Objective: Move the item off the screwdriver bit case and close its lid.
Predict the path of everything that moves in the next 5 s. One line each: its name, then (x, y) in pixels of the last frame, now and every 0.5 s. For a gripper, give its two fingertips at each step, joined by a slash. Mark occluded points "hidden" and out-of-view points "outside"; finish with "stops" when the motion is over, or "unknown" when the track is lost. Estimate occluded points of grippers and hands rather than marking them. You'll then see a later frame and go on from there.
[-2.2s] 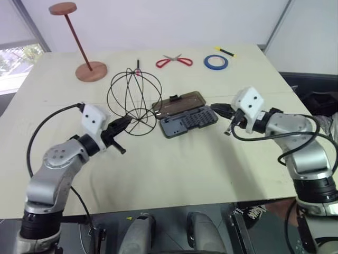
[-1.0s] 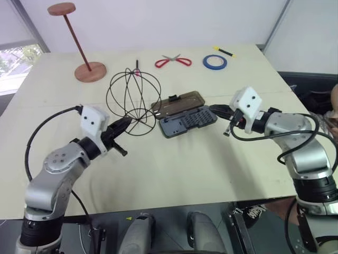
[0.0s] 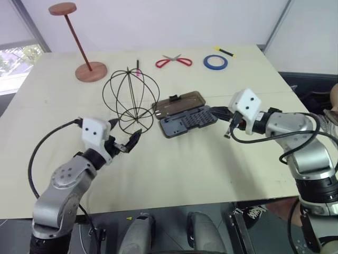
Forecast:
black wire hat stand: (131, 100) (131, 100) (131, 100) (101, 97) (63, 93) (28, 114) (25, 119) (27, 119) (27, 120) (21, 123) (19, 124)
left gripper: (119, 119)/(142, 130) (112, 111)/(134, 121) (121, 111)/(129, 115) (86, 107)/(90, 108) (39, 101)/(42, 102) (10, 132)/(13, 132) (4, 143)/(15, 141) (20, 150)/(46, 145) (79, 142)/(106, 144) (130, 122)/(147, 136) (142, 120)/(156, 137)
right gripper: (209, 108)/(209, 110) (209, 107)/(209, 109) (211, 107)/(211, 109) (209, 108)/(209, 109) (206, 108)/(206, 110) (203, 108)/(203, 110) (202, 109)/(202, 110) (201, 109)/(201, 111) (201, 108)/(201, 110) (205, 95)/(200, 105) (206, 78)/(196, 97)

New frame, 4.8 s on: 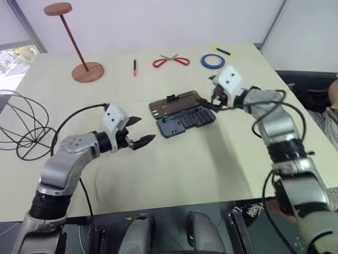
left gripper: (142, 119)/(156, 135) (142, 123)/(157, 139) (139, 127)/(155, 141) (134, 125)/(152, 139) (128, 124)/(148, 137) (123, 103)/(143, 113) (136, 100)/(154, 107) (146, 103)/(162, 111) (145, 107)/(157, 120) (141, 107)/(150, 113) (139, 106)/(153, 111)
right gripper: (209, 78)/(196, 99) (201, 79)/(195, 95) (202, 81)/(193, 97) (201, 85)/(194, 101) (200, 88)/(194, 105) (195, 87)/(182, 96) (199, 98)/(185, 103) (205, 98)/(192, 103) (206, 97)/(194, 101) stops

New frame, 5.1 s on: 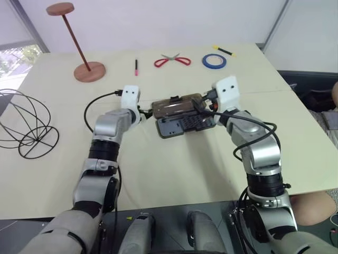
black wire hat stand: (21, 123) (21, 123) (18, 125) (13, 129) (11, 131) (13, 130) (14, 129) (16, 128) (19, 126) stops
screwdriver bit case: (183, 116) (183, 116) (176, 123) (165, 134) (154, 145) (153, 148) (152, 150) (153, 151) (155, 151) stops
left gripper: (138, 106)/(154, 111) (146, 107)/(157, 111) (145, 112)/(152, 114) (136, 118)/(141, 120) (127, 127)/(129, 128) (123, 133)/(126, 135) (120, 139)/(122, 141) (117, 142)/(124, 146) (115, 142)/(127, 151) (117, 145)/(132, 155) (137, 155)/(139, 157)
right gripper: (204, 96)/(192, 99) (206, 95)/(193, 99) (207, 94)/(195, 98) (209, 92)/(196, 96) (208, 92)/(194, 96) (202, 93)/(187, 98) (195, 95)/(180, 101) (193, 96)/(178, 102) (192, 97)/(177, 103) (190, 98)/(176, 104) (187, 98)/(173, 105)

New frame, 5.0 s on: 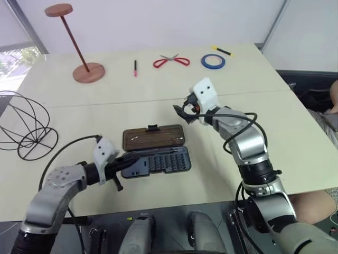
black wire hat stand: (21, 124) (22, 124) (21, 125) (18, 128) (16, 130) (18, 128) (20, 126) (22, 123) stops
screwdriver bit case: (156, 151) (156, 151) (156, 151) (153, 152) (152, 152) (152, 150) (152, 147) (150, 146) stops
left gripper: (137, 155)/(139, 157) (141, 160)/(143, 162) (141, 156)/(143, 159) (139, 158)/(140, 160) (135, 159)/(137, 161) (136, 156)/(137, 158) (136, 152)/(138, 154) (137, 141)/(138, 143) (132, 133)/(133, 135) (128, 126)/(129, 128) (127, 124)/(128, 126)
right gripper: (187, 98)/(173, 105) (188, 102)/(174, 113) (181, 110)/(172, 128) (176, 115)/(169, 131) (172, 122)/(169, 127) (173, 123)/(172, 125) (176, 121)/(176, 123) (175, 120)/(175, 122) (174, 120)/(174, 122) (173, 119)/(173, 121) (178, 112)/(176, 125)

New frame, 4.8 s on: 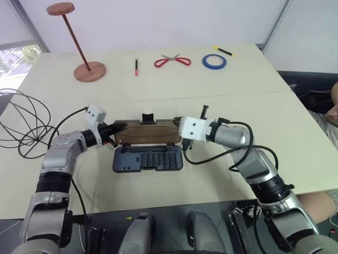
black wire hat stand: (21, 123) (22, 122) (20, 123) (20, 123) (21, 123) (21, 123) (21, 123) (19, 124) (19, 124) (14, 128) (17, 125)
screwdriver bit case: (147, 146) (148, 148) (146, 156) (149, 160) (149, 161) (149, 161) (149, 161) (149, 161) (147, 161) (145, 162) (146, 164)
left gripper: (126, 123)/(127, 125) (127, 125)/(128, 128) (114, 144)/(115, 147) (118, 163)/(118, 165) (127, 159)/(127, 162) (140, 127)/(140, 128) (147, 137)/(147, 139) (154, 142)/(153, 144) (156, 142)/(155, 144) (153, 143)/(152, 146) (157, 146)/(156, 148)
right gripper: (174, 118)/(173, 122) (184, 103)/(179, 130) (201, 102)/(194, 128) (199, 106)/(192, 131) (194, 122)/(188, 141) (179, 158)/(178, 163) (164, 173)/(164, 175) (155, 175)/(155, 177) (152, 171)/(152, 173) (149, 171)/(149, 174) (148, 175)/(148, 177)

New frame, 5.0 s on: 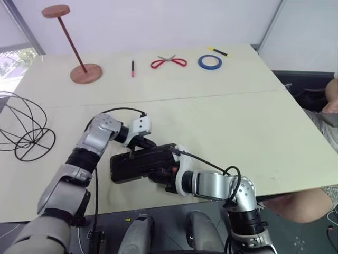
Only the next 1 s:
left gripper: (157, 146)/(156, 148) (148, 137)/(147, 138) (129, 127)/(129, 129)
right gripper: (148, 175)/(148, 177) (167, 163)/(167, 165) (195, 144)/(195, 146)

